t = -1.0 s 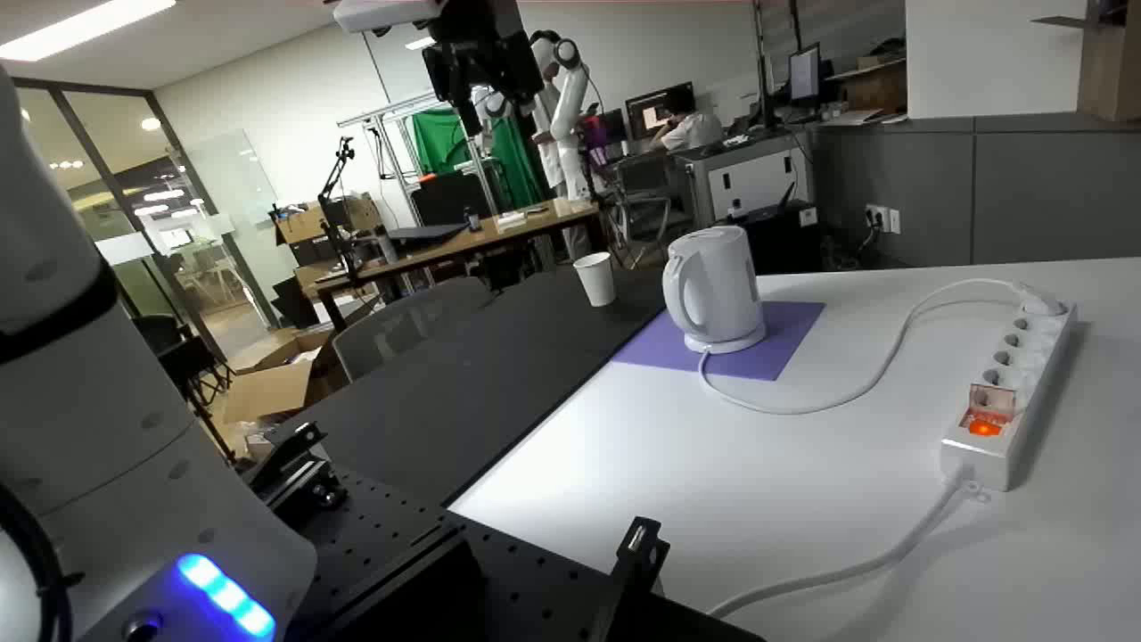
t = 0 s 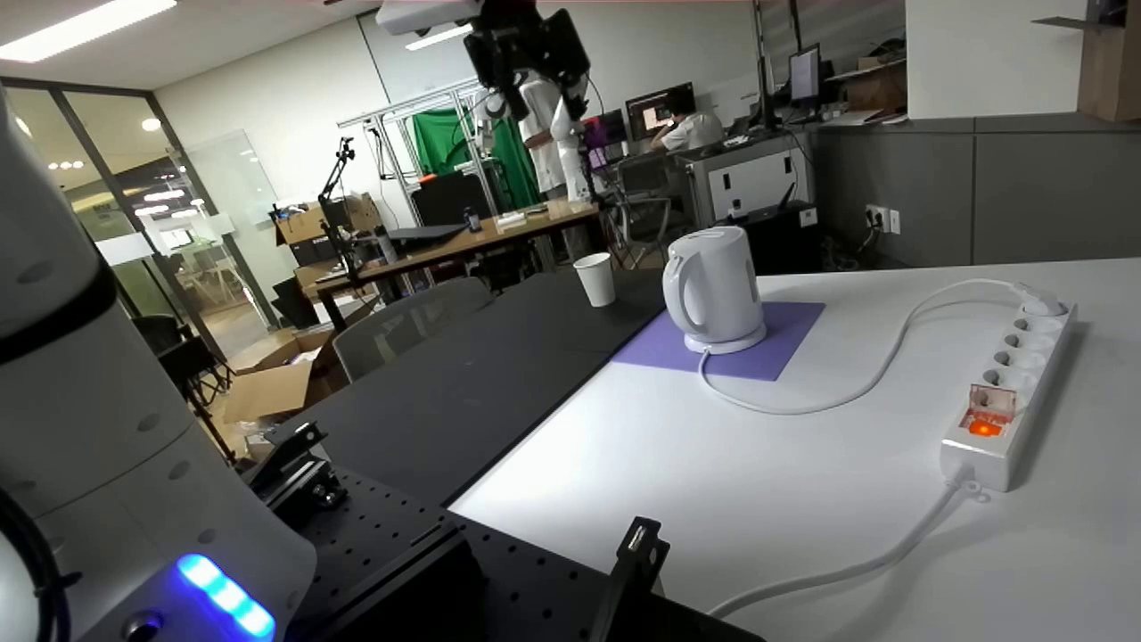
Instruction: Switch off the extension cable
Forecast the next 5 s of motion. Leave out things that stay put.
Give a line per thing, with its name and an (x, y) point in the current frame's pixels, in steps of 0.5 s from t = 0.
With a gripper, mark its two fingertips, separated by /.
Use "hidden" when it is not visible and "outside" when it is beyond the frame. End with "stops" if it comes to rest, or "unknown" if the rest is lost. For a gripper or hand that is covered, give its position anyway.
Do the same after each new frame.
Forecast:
black robot gripper: (521, 118)/(578, 118) (694, 126)/(743, 124) (802, 230)/(818, 226) (834, 268)/(850, 264) (867, 307)/(881, 302) (902, 349)/(917, 343) (989, 442)/(1004, 439) (998, 435)/(1012, 431) (983, 428)/(997, 425) (971, 424)/(985, 420) (958, 417)/(972, 412)

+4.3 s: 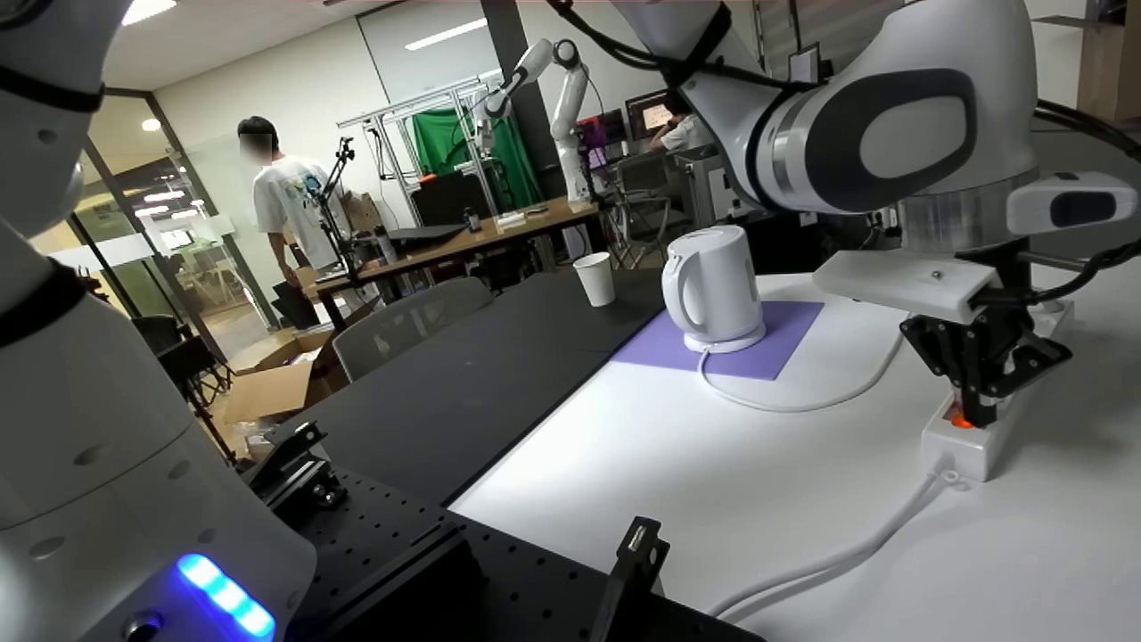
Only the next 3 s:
white power strip: (998, 383) (995, 379) (991, 375) (987, 370) (983, 367) stops
black robot gripper: (975, 426)/(989, 423) (962, 419)/(976, 415) (950, 412)/(963, 407) (936, 394)/(950, 389) (920, 334)/(942, 325) (903, 273)/(933, 262) (891, 228)/(927, 216)

